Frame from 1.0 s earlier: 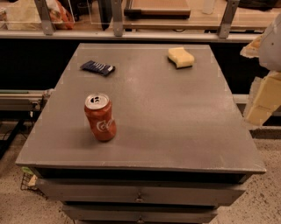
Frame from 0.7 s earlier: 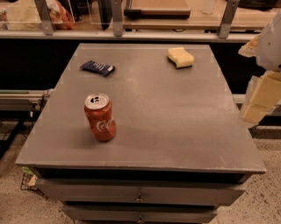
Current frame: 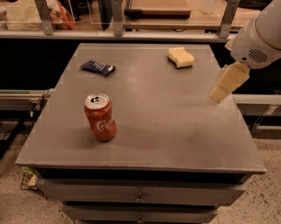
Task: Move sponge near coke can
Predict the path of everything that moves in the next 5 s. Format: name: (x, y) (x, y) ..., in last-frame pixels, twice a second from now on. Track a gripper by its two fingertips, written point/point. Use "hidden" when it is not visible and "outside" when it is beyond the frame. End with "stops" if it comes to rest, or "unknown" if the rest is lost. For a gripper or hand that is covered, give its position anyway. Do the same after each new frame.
yellow sponge: (181, 58) (181, 58) (181, 58) (181, 58) (181, 58) (181, 58) (181, 58) (179, 57) (180, 54) (174, 64) (161, 81)
robot gripper with yellow fingers: (212, 102)/(226, 46) (193, 92)/(214, 43) (184, 80)/(209, 40) (173, 66)/(203, 38) (167, 60)/(195, 41) (167, 64)/(193, 46) (168, 66)/(191, 49) (174, 63)/(186, 52) (178, 60)/(186, 50) (176, 71)/(183, 59) (166, 89)/(172, 74)

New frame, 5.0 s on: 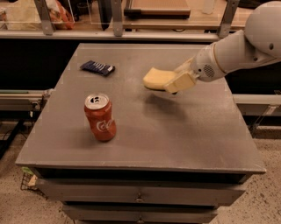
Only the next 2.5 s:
yellow sponge: (161, 81) (150, 98) (147, 109) (146, 114) (147, 117) (148, 120)
robot gripper with yellow fingers: (166, 89)/(172, 74) (158, 106)/(159, 88) (156, 117)/(154, 97) (156, 122)/(152, 101) (161, 130)/(154, 92) (166, 138)/(156, 83)

